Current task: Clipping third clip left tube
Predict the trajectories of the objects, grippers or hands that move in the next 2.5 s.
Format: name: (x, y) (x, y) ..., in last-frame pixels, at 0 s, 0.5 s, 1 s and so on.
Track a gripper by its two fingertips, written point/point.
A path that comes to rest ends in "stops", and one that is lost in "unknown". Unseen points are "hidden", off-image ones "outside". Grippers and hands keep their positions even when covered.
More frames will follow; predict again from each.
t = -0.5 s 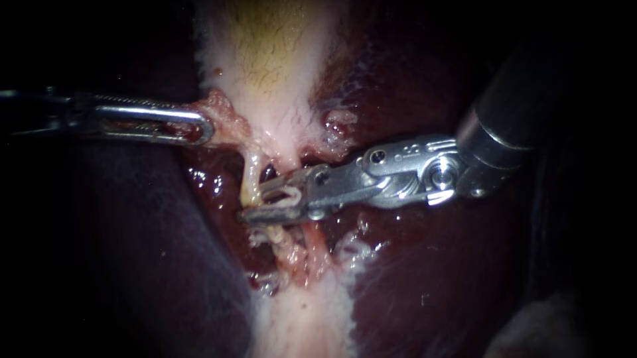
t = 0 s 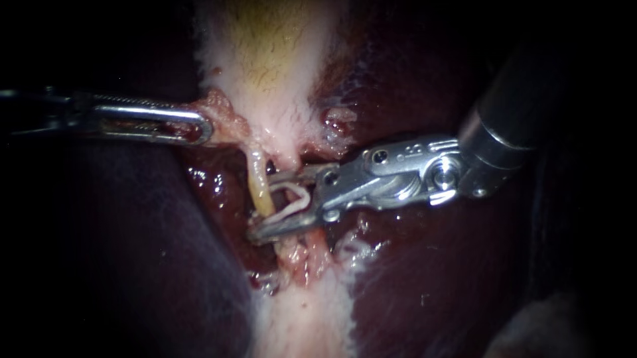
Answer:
white surgical clip: (282, 204) (288, 196) (275, 182) (267, 181) (260, 181) (254, 180)
yellowish tube: (264, 199) (268, 194) (262, 190) stops
right gripper: (250, 238)/(255, 186) (252, 222)/(258, 172) (242, 206)/(248, 163) (232, 208)/(238, 164) (222, 211)/(228, 165) (214, 213)/(220, 165)

